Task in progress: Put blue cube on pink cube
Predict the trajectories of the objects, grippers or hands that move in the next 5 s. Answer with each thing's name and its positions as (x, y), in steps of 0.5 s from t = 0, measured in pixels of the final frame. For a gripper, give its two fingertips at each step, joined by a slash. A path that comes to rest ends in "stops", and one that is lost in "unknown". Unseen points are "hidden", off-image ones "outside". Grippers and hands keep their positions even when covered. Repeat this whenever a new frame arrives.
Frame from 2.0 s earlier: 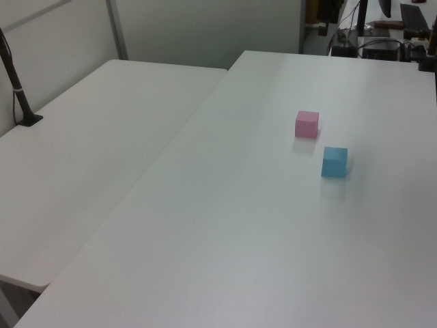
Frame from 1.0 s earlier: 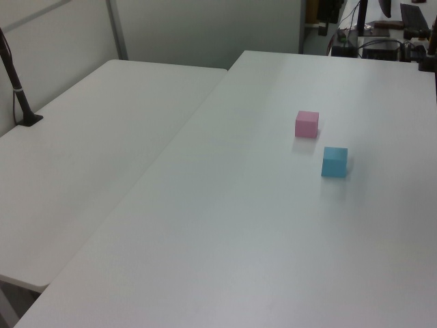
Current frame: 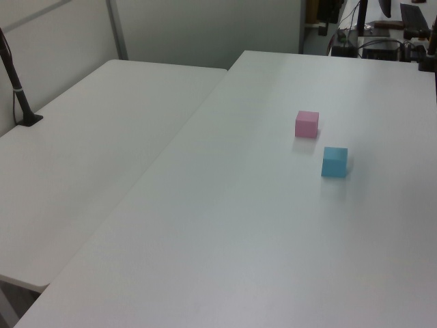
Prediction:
gripper: (333, 24)/(323, 36) (333, 24)/(323, 36) (333, 24)/(323, 36) (333, 24)/(323, 36) (333, 24)/(323, 36) (331, 22)/(325, 34) (331, 21)/(327, 33) (335, 29)/(332, 42) (332, 56)/(331, 69) (335, 45)/(331, 58) (333, 94)/(329, 109)

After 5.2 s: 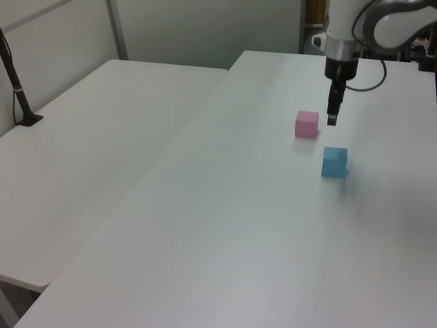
blue cube: (335, 162) (335, 162) (335, 162) (334, 162) (330, 151) (322, 112) (320, 66) (317, 60) (310, 80) (310, 99) (309, 107)
gripper: (336, 108)/(331, 125) (344, 128)/(341, 146) (342, 143)/(339, 161) (340, 153)/(338, 172) (335, 157)/(333, 168) (329, 113)/(323, 123) (326, 59)/(320, 67) (326, 60)/(321, 68) (316, 80)/(310, 88) (316, 99)/(311, 107) (315, 105)/(311, 114)

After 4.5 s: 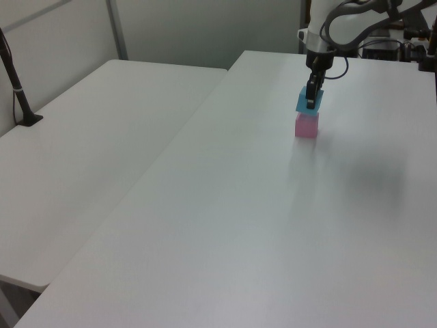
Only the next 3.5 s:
blue cube: (310, 101) (309, 107) (309, 109) stops
gripper: (315, 100)/(311, 108) (315, 106)/(311, 114) (316, 102)/(310, 115) (317, 86)/(306, 99) (340, 35)/(326, 45) (348, 19)/(334, 29) (343, 17)/(337, 27) (341, 22)/(331, 32)

